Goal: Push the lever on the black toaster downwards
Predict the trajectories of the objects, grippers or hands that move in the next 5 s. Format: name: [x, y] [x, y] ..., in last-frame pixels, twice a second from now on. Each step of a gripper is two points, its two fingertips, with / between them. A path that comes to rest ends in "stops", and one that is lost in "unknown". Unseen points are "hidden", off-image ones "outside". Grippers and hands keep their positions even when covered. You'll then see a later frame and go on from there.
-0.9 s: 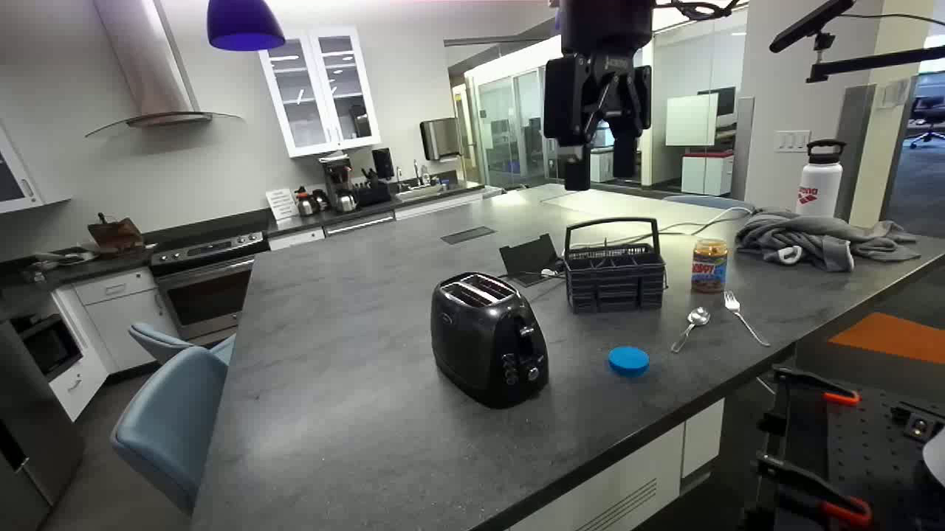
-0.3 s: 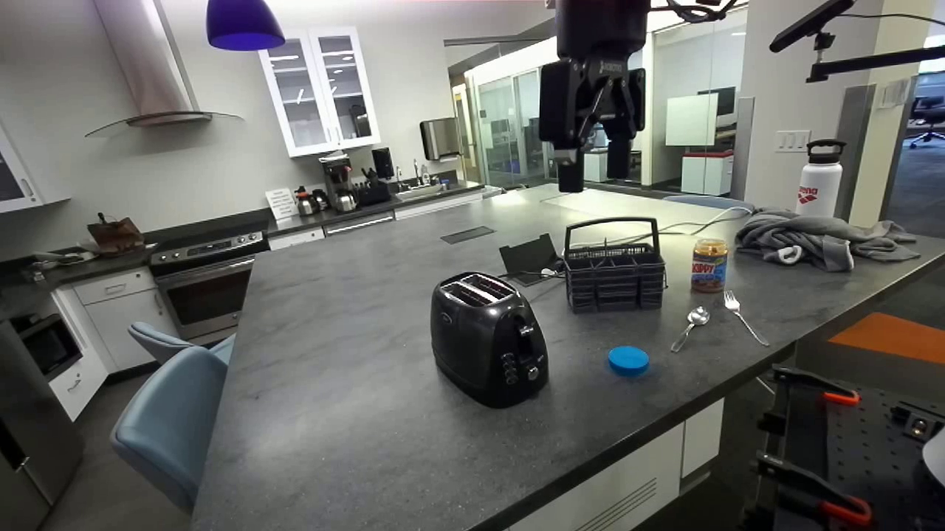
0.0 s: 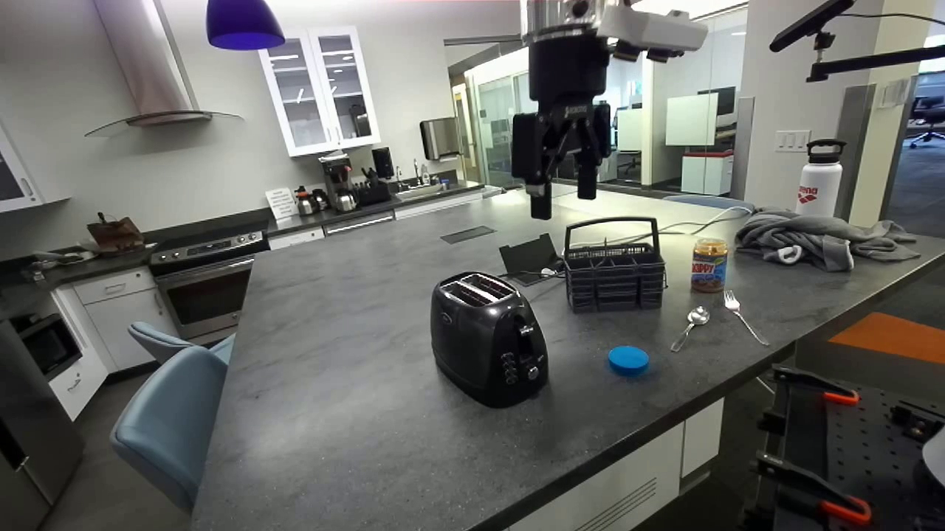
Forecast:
black toaster lever: [526, 330] [526, 330] [526, 330] [526, 330] [526, 330] [526, 330] [526, 332] [526, 339] [527, 346] [528, 351] [528, 357]
gripper: [584, 199]/[543, 216] [547, 247]/[517, 261] [524, 279]/[517, 281] [533, 294]/[532, 295] [534, 298]/[534, 298] [530, 315]/[530, 316] [526, 322]/[526, 322] [529, 330]/[529, 330] [529, 337]/[529, 337] [530, 350]/[530, 350] [529, 351]/[529, 351]

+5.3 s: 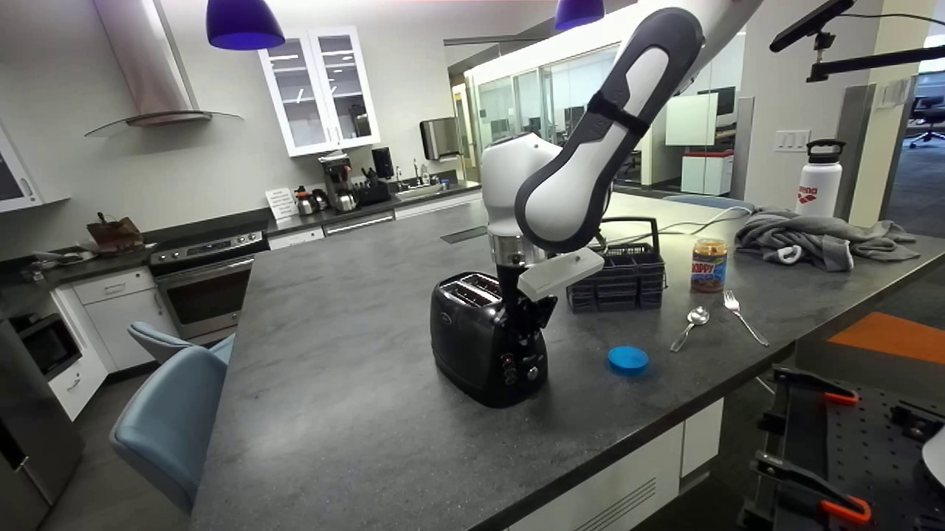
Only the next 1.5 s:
gripper: [529, 353]/[529, 353] [529, 352]/[528, 352] [525, 334]/[524, 334] [546, 292]/[546, 292]

